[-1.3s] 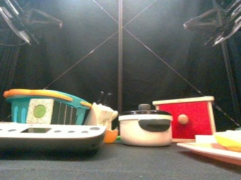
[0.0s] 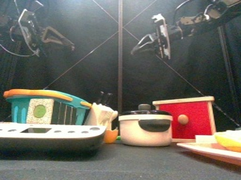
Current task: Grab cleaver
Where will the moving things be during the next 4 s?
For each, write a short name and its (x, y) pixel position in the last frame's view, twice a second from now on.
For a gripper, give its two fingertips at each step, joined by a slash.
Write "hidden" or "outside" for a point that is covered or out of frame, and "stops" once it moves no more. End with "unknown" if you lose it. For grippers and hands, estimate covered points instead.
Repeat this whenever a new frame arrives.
left gripper: (73, 46)/(73, 50) (67, 51)/(67, 59) (65, 50)/(64, 57) (63, 52)/(63, 59) (63, 53)/(63, 60) (63, 53)/(63, 60) (63, 54)/(63, 60) (63, 54)/(63, 60) (61, 56)/(61, 63)
right gripper: (132, 52)/(133, 54) (110, 64)/(111, 66) (96, 77)/(99, 80) (98, 85)/(101, 88) (98, 92)/(102, 94) (98, 96)/(102, 97) (101, 96)/(103, 97) (103, 95)/(104, 96) (102, 94)/(104, 95)

